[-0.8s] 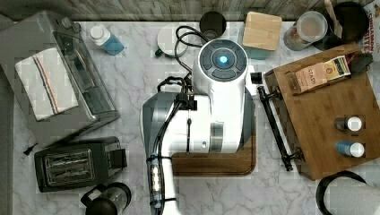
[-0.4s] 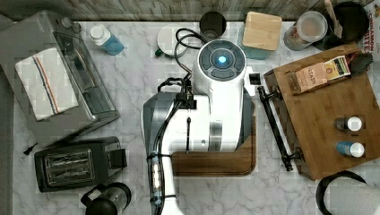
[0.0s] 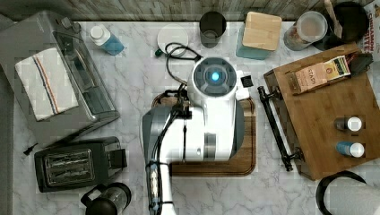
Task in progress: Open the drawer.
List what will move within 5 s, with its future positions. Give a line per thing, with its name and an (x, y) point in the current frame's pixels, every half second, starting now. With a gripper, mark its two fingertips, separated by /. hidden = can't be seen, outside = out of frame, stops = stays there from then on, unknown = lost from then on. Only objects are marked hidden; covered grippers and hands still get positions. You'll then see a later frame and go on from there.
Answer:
gripper: (218, 111)/(192, 96) (221, 125)/(192, 124) (248, 126)/(221, 134) (272, 122)/(246, 132) (283, 117)/(256, 128) (292, 123)/(266, 132) (296, 129)/(270, 136) (290, 129)/(265, 138) (288, 129)/(264, 138) (283, 136)/(260, 144) (278, 137)/(256, 146)

